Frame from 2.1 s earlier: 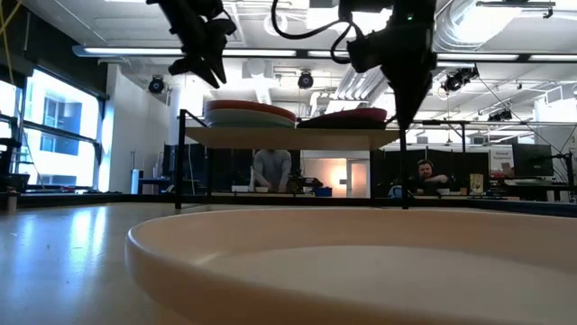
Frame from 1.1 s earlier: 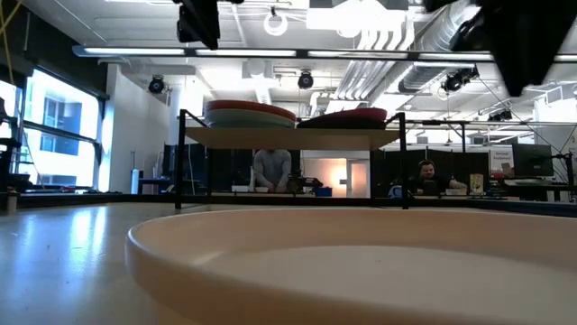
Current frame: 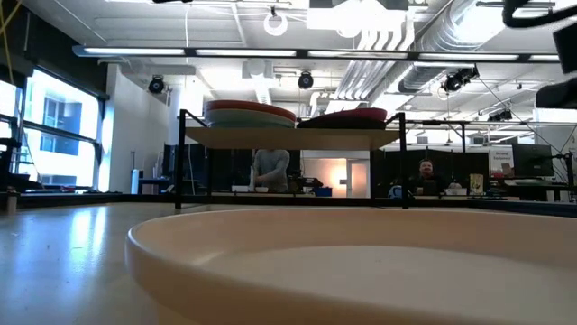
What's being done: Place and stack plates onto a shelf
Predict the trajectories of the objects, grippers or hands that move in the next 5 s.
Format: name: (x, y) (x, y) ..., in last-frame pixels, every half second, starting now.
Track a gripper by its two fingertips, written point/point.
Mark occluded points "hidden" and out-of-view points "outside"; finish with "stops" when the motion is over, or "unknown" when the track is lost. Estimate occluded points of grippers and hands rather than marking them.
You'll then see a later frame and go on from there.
salmon pink plate: hidden hidden hidden hidden hidden (478, 132) (389, 88) (353, 65) (345, 94) (344, 101) (343, 108)
robot's left gripper: (189, 0)/outside (190, 2)/outside (201, 12)/(200, 0) (207, 19)/(206, 9) (217, 38)/(217, 30) (223, 60)/(225, 56) (221, 73)/(224, 70) (218, 79)/(222, 76) stops
robot's right gripper: outside outside outside outside outside (509, 113)/(509, 113) (424, 83)/(424, 83) (385, 56)/(385, 56) (374, 84)/(374, 84) (371, 99)/(371, 99) (369, 105)/(369, 105)

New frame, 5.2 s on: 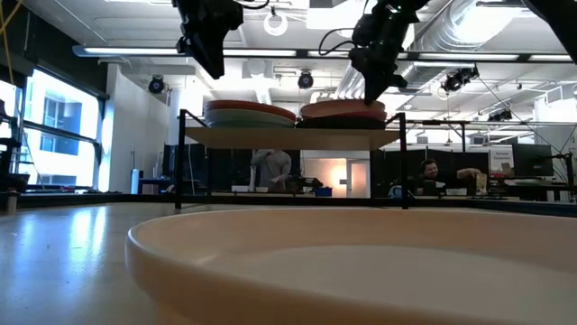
cream plate: (379, 267) (379, 267) (379, 267) (379, 267) (379, 267) (379, 267) (379, 267) (379, 267) (379, 267) (379, 267) (340, 272)
robot's left gripper: (217, 79)/(221, 77) (218, 79)/(222, 76) (207, 79)/(211, 75) (186, 70)/(188, 66) (152, 36)/(152, 31) outside (67, 59)/(66, 53) (57, 63)/(55, 56) stops
robot's right gripper: (367, 104)/(367, 104) (365, 104)/(370, 106) (367, 83)/(372, 87) (348, 50)/(350, 58) (349, 19)/(351, 30) outside/(354, 5) (336, 30)/(338, 44) (330, 122)/(327, 131) (305, 175)/(303, 176) (292, 218)/(291, 214) (298, 240)/(297, 237)

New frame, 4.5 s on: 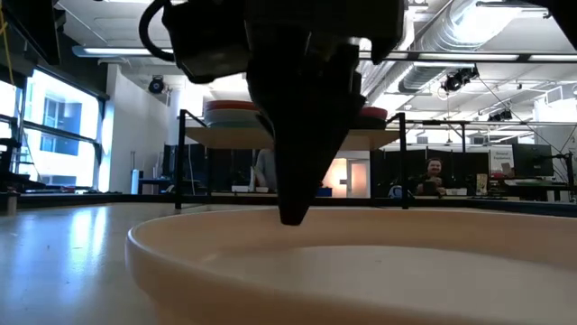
cream plate: (379, 267) (340, 272) (326, 223) (318, 161) (323, 133) (332, 113) (340, 93) (334, 103) (340, 110) stops
robot's left gripper: (56, 63)/(54, 56) (56, 63)/(54, 56) (56, 63)/(54, 56) (62, 60)/(60, 52) (75, 64)/(75, 57) (105, 78)/(109, 74) (144, 81)/(149, 78) (145, 87)/(151, 85) (144, 91)/(150, 88) stops
robot's right gripper: (292, 218)/(291, 214) (298, 240)/(297, 237) (333, 229)/(332, 229) (311, 128)/(311, 128) (321, 71)/(321, 71) (352, 75)/(352, 75) (363, 83)/(363, 83) (358, 94)/(358, 94) (362, 104)/(362, 104) stops

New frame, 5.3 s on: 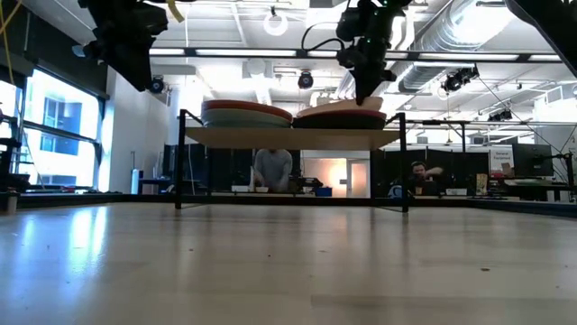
robot's right gripper: (360, 105)/(360, 105) (360, 105)/(360, 105) (358, 104)/(360, 105) (356, 98)/(363, 102) (352, 25)/(356, 31) (368, 22)/(372, 28) (409, 61)/(412, 69) (424, 88)/(427, 96) (429, 111)/(432, 118) (432, 127)/(435, 133) (432, 127)/(435, 133)

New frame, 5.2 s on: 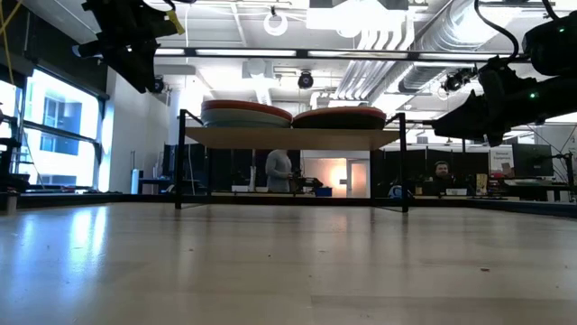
robot's left gripper: (146, 92)/(153, 91) (141, 81)/(148, 79) (170, 40)/(175, 33) (186, 16)/(185, 6) (165, 31)/(161, 20) (157, 58)/(153, 47) (154, 83)/(149, 76) (144, 73)/(136, 64) stops

